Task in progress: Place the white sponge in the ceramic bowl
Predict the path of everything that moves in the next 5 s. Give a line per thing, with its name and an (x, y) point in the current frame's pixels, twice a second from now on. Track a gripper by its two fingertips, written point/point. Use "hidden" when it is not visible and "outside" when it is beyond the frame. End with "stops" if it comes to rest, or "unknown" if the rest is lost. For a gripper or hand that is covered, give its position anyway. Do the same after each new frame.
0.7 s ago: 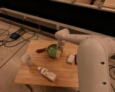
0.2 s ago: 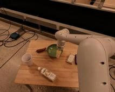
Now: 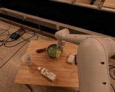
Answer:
robot's right gripper: (58, 58)/(62, 50) (58, 58)/(62, 50) (58, 58)/(62, 50) (58, 58)/(62, 50) (58, 58)/(62, 50) (63, 59)/(67, 51) (65, 61)/(70, 54) (67, 61)/(72, 54) (67, 61)/(72, 53) (68, 60)/(71, 55) (70, 57)/(71, 56)

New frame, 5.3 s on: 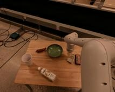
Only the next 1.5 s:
white sponge: (71, 59) (66, 55) (61, 51) (57, 48)
robot's right gripper: (70, 56)/(70, 56) (65, 53)/(65, 52) (60, 49)/(60, 48) (55, 48)/(56, 45)

